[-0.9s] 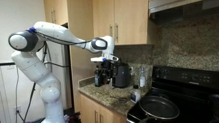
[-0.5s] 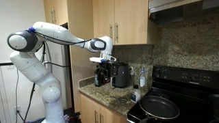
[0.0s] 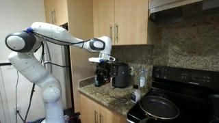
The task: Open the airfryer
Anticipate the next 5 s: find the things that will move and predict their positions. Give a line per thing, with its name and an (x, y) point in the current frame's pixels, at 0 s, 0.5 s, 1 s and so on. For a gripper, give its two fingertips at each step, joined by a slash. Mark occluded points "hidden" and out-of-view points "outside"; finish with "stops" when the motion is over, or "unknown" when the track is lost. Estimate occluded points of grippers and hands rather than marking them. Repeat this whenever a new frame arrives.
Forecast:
gripper: (105, 83)/(98, 81) (99, 84)/(92, 82) (100, 81)/(94, 79) (103, 76)/(98, 75) (105, 77)/(100, 75) (109, 80)/(105, 78) (112, 80)/(107, 78) (114, 79)/(109, 78) (115, 79)/(111, 78) (114, 80)/(113, 79) (114, 81)/(113, 81)

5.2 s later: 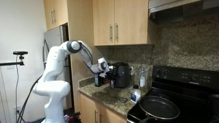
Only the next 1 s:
gripper: (114, 83)/(113, 82) (109, 85)/(108, 84) (110, 81)/(107, 81)

